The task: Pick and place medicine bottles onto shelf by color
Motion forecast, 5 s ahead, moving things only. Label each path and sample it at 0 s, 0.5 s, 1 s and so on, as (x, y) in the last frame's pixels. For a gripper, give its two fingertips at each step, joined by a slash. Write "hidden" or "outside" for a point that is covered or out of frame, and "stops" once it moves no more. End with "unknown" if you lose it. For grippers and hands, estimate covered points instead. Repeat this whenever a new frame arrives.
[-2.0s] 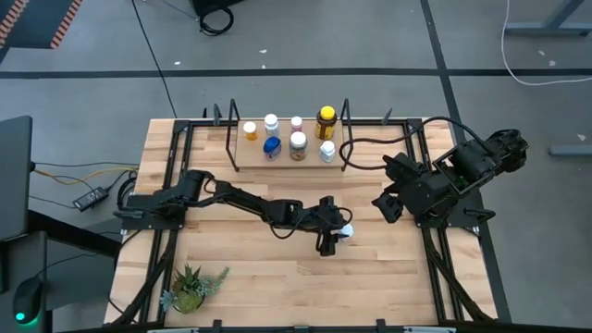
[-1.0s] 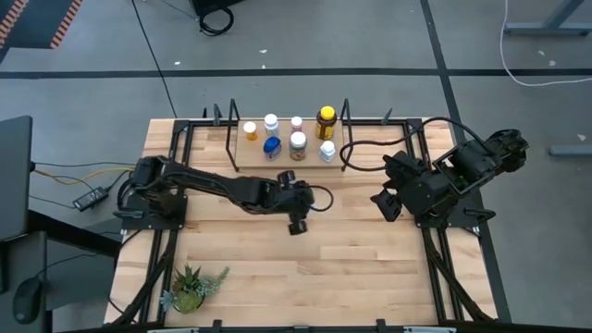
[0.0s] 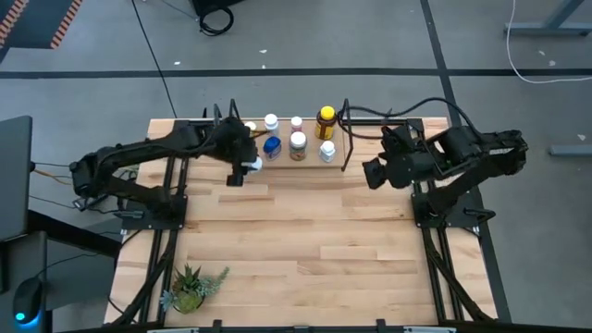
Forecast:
small white medicine bottle: (253, 165) (249, 153) stops
robot's left gripper: (259, 157)/(257, 169) (254, 144)/(253, 156) (256, 143)/(255, 154) (256, 143)/(255, 154) (254, 140)/(254, 153) (252, 138)/(252, 151) (252, 138)/(252, 151) stops

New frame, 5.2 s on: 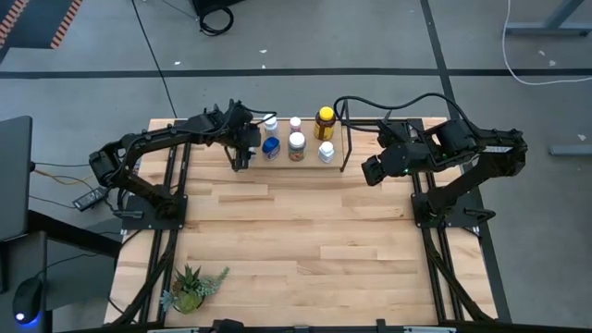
robot's left gripper: (256, 140)/(256, 154) (257, 139)/(257, 152) (257, 139)/(257, 152) (259, 137)/(259, 150) (260, 136)/(260, 148) (262, 124)/(263, 136) (260, 111)/(265, 122) (249, 115)/(252, 123) (219, 135)/(220, 136) (205, 138)/(205, 138) (207, 148)/(207, 148)
robot's right gripper: (362, 166)/(377, 158) (362, 167)/(377, 160) (362, 171)/(377, 162) (363, 171)/(377, 161) (362, 168)/(377, 159) (362, 156)/(378, 148) (358, 142)/(374, 135) (348, 132)/(360, 123) (352, 125)/(363, 117) stops

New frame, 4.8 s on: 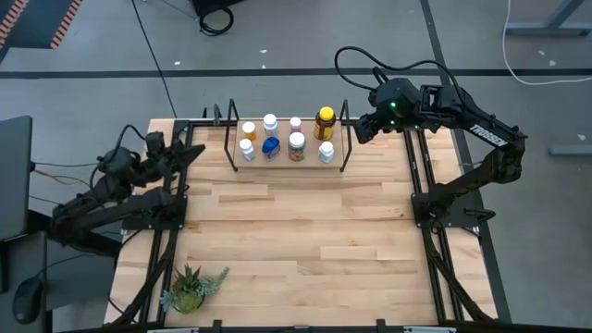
robot's left gripper: (206, 146)/(206, 146) (209, 153)/(209, 153) (213, 157)/(213, 157) (210, 162)/(210, 162) (220, 168)/(220, 168) (226, 173)/(226, 173) (230, 180)/(230, 180) stops
robot's right gripper: (354, 125)/(366, 119) (354, 125)/(366, 119) (354, 125)/(366, 119) (355, 126)/(368, 121) (354, 131)/(365, 124) (351, 141)/(362, 131) (355, 155)/(364, 149) (362, 178)/(365, 177) (377, 182)/(378, 181) (372, 193)/(372, 193) (369, 194)/(369, 194)

